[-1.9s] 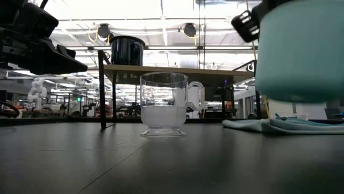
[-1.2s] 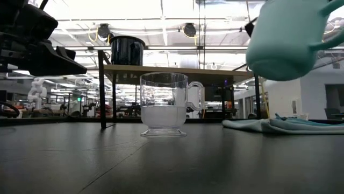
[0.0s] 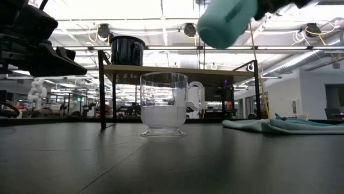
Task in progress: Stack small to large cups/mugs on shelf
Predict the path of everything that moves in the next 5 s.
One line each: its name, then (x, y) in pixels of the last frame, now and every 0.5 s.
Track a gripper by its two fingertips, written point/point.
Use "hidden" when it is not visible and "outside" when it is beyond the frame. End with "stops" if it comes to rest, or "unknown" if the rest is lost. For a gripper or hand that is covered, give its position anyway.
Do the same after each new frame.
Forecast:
mint green mug: (228, 17) (208, 33) (194, 40) (185, 51) (183, 54) (182, 54) (178, 52) (176, 52) (176, 52) (177, 50) (178, 49)
right gripper: (235, 14)/(235, 17) (211, 27)/(212, 29) (198, 36)/(199, 38) (188, 47)/(189, 49) (186, 50)/(187, 51) (184, 49)/(185, 51) (182, 49)/(185, 53) (180, 48)/(184, 54) (179, 46)/(183, 51) (179, 44)/(182, 49) (180, 41)/(183, 47)

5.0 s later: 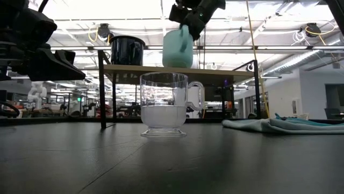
right gripper: (180, 41)/(183, 47) (176, 34)/(180, 43) (176, 25)/(179, 30) (204, 1)/(207, 5) (238, 2)/(241, 2) (246, 7)/(248, 8) (257, 0)/(255, 0) (259, 0)/(256, 0) (257, 1)/(253, 3) (254, 3)/(249, 5) (244, 13)/(240, 12)

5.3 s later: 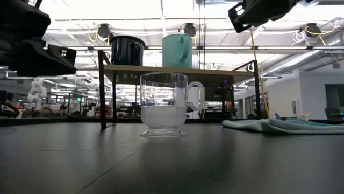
left gripper: (76, 71)/(74, 70) (77, 70)/(76, 68) (78, 62)/(76, 60) (79, 53)/(77, 51) (79, 53)/(77, 52) (79, 54)/(77, 52) (79, 54)/(77, 52) (78, 58)/(76, 57) stops
right gripper: (238, 21)/(234, 20) (238, 20)/(232, 21) (240, 16)/(231, 18) (232, 17)/(222, 18) (206, 31)/(199, 27) (185, 51)/(183, 42) (178, 59)/(178, 48) (187, 52)/(169, 54) (182, 70)/(166, 71) (182, 73)/(166, 73) (180, 73)/(165, 74)

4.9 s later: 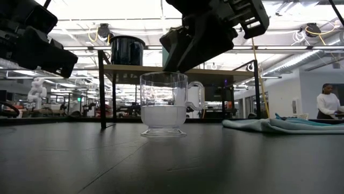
clear footed mug: (167, 103) (169, 103) (172, 101) (169, 96) (176, 65) (206, 36) (222, 25) (235, 29) (245, 43) (243, 44) (237, 42)
left gripper: (77, 59)/(76, 57) (77, 60)/(76, 58) (77, 59)/(76, 58) (77, 59)/(76, 58) (77, 61)/(75, 59) (77, 62)/(75, 60) (77, 62)/(75, 60) (77, 62)/(75, 60) (76, 65)/(75, 61) stops
right gripper: (180, 72)/(165, 72) (179, 81)/(166, 82) (177, 91)/(168, 91) (172, 97)/(168, 94) (178, 63)/(176, 60) (205, 31)/(204, 28) (224, 19)/(223, 17) (236, 23)/(235, 21) (245, 40)/(243, 38) (240, 42)/(240, 40) (233, 40)/(233, 38)

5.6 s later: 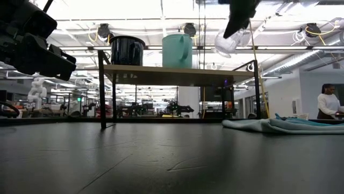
clear footed mug: (231, 39) (222, 49) (216, 56) stops
left gripper: (75, 67)/(75, 61) (75, 69)/(75, 61) (73, 73)/(75, 63) (73, 74)/(75, 64) (73, 74)/(75, 64) (73, 74)/(75, 64) (73, 74)/(75, 64) (75, 73)/(75, 62) (82, 60)/(80, 53) (91, 32)/(89, 30) (84, 14)/(83, 12)
right gripper: (225, 38)/(226, 36) (215, 50)/(216, 48) (211, 58)/(212, 56) (211, 60)/(212, 58) (210, 60)/(211, 57) (207, 60)/(210, 57) (206, 41)/(209, 41) (227, 17)/(230, 17) (262, 5)/(263, 4) (289, 15)/(290, 14) (303, 20)/(305, 19)

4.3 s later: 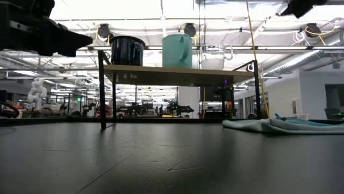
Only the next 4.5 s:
left gripper: (92, 41)/(91, 39) (88, 18)/(87, 16) (78, 8)/(77, 6) (76, 8)/(74, 6) (73, 8)/(71, 6) (73, 16)/(71, 15) (73, 32)/(71, 31) (73, 35)/(71, 34) (73, 38)/(71, 36) (73, 40)/(71, 39)
right gripper: (280, 15)/(282, 14) (302, 16)/(303, 15) (305, 25)/(307, 24) (298, 20)/(300, 19) (291, 16)/(292, 15) (259, 34)/(260, 33) (260, 38)/(261, 37) (261, 42)/(262, 41) (262, 46)/(263, 44) (262, 49)/(264, 47)

